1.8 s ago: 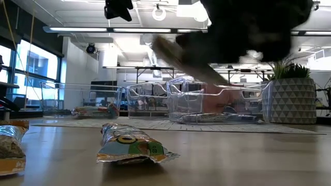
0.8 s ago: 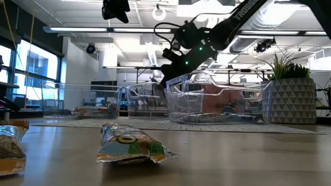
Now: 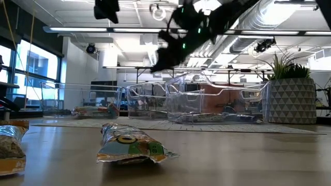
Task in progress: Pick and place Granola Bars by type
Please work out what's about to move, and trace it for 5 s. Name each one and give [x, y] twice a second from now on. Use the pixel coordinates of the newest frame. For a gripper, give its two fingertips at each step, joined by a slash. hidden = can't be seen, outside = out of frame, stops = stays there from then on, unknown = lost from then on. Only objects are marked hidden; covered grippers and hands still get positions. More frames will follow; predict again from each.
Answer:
robot's left gripper: [118, 23]/[120, 12] [75, 30]/[79, 24] outside outside outside outside outside outside outside outside outside
robot's right gripper: [151, 74]/[155, 73] [146, 34]/[148, 36] [149, 37]/[150, 38] [150, 39]/[152, 40] [150, 39]/[152, 40] [150, 39]/[151, 40] [150, 39]/[151, 40] [150, 39]/[151, 40] [148, 36]/[150, 38] stops

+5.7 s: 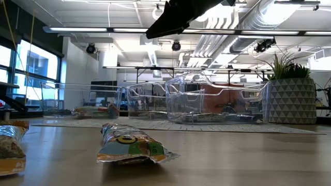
silver-wrapped granola bar: hidden hidden hidden hidden hidden hidden hidden [33, 121] [36, 121] [34, 119] [44, 119]
robot's left gripper: outside outside outside outside outside outside [9, 132]/[12, 132] [50, 110]/[49, 109] [32, 120]/[29, 120] [31, 129]/[28, 131] [41, 128]/[38, 129]
robot's right gripper: [147, 34]/[148, 36] [147, 33]/[147, 35] [147, 33]/[147, 35] [147, 33]/[147, 35] [147, 33]/[147, 35] [147, 33]/[147, 35] [147, 33]/[147, 35] [146, 33]/[147, 35] [146, 32]/[147, 34] [148, 41]/[149, 43] [148, 41]/[149, 44]

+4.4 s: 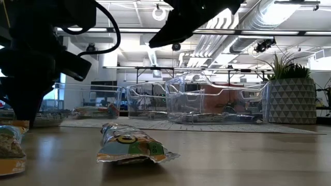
silver-wrapped granola bar: [32, 119] [42, 119] [95, 83] [146, 64] [155, 87] [152, 103] [153, 109] [154, 111] stops
clear plastic bin: [218, 100] [218, 100] [218, 100] [218, 100] [218, 100] [218, 100] [218, 100] [218, 100] [221, 100] [228, 100] [229, 100]
robot's left gripper: [29, 129]/[27, 132] [40, 128]/[37, 130] [91, 95]/[89, 94] [157, 60]/[159, 61] [157, 91]/[159, 91] [156, 103]/[158, 103] [155, 104]/[159, 103] [158, 77]/[161, 72] [144, 30]/[145, 22] outside outside
robot's right gripper: [150, 42]/[150, 44] [148, 41]/[149, 44] [148, 41]/[149, 44] [191, 63]/[190, 66] [193, 57]/[192, 60] [193, 57]/[192, 60] [191, 55]/[190, 58] [176, 41]/[176, 46] [148, 49]/[148, 57] [120, 55]/[124, 59] [139, 29]/[141, 43]

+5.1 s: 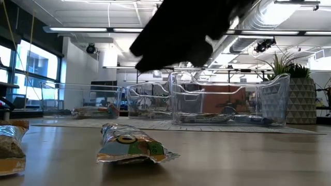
blue and orange granola bar: [131, 144] [131, 144] [148, 142] [235, 139] [290, 138] [290, 138] [287, 138] [273, 137] [243, 126] [178, 79] [157, 78]
robot's left gripper: outside [115, 1]/outside [114, 1]/outside [113, 2]/outside [112, 2]/outside [112, 2]/outside [112, 2]/outside [111, 3]/outside stops
robot's right gripper: [134, 45]/[138, 58] [128, 81]/[134, 87] [99, 123]/[105, 123] [226, 143]/[207, 136] [311, 73]/[293, 77] [305, 94]/[268, 87] [303, 113]/[261, 107] [288, 138]/[253, 132] [237, 121]/[220, 117] [160, 58]/[158, 56] [159, 77]/[161, 77]

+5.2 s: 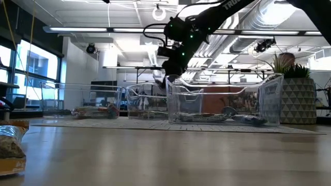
blue and orange granola bar: [161, 90] [157, 108] stops
orange and silver granola bar: [8, 147] [8, 147] [8, 147] [8, 147] [8, 147] [8, 147] [8, 148] [48, 124] [100, 93] [152, 62] [161, 78]
robot's left gripper: [109, 3]/outside [109, 3]/outside [94, 5]/outside [63, 48]/[35, 30] [47, 79]/[15, 62] [64, 68]/[30, 50] [41, 114]/outside [30, 151]/outside [89, 97]/[70, 99] [152, 55]/[150, 59] [157, 78]/[158, 78]
robot's right gripper: [162, 86]/[163, 85] [149, 69]/[152, 68] [172, 51]/[171, 48] [207, 43]/[208, 42] [196, 38]/[200, 42] [197, 33]/[200, 39] stops

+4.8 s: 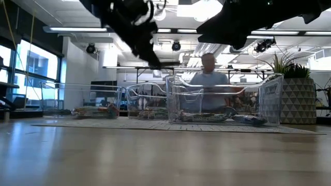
orange and silver granola bar: [164, 65] [155, 99] [155, 110] stops
robot's left gripper: [161, 63]/[162, 63] [157, 90]/[158, 91] [155, 82]/[158, 83] [108, 19]/[107, 10] [75, 19]/[66, 6] [95, 36]/[89, 27] [96, 43]/[91, 35] [96, 41]/[90, 34] [95, 40]/[89, 33] [96, 60]/[93, 53] [94, 72]/[91, 65]
robot's right gripper: [196, 31]/[198, 38] [197, 33]/[199, 40] [197, 33]/[199, 40] outside outside outside/[250, 10] [273, 14]/[263, 22] [279, 12]/[267, 21] [280, 16]/[268, 24] [275, 21]/[265, 28] [275, 21]/[265, 28]

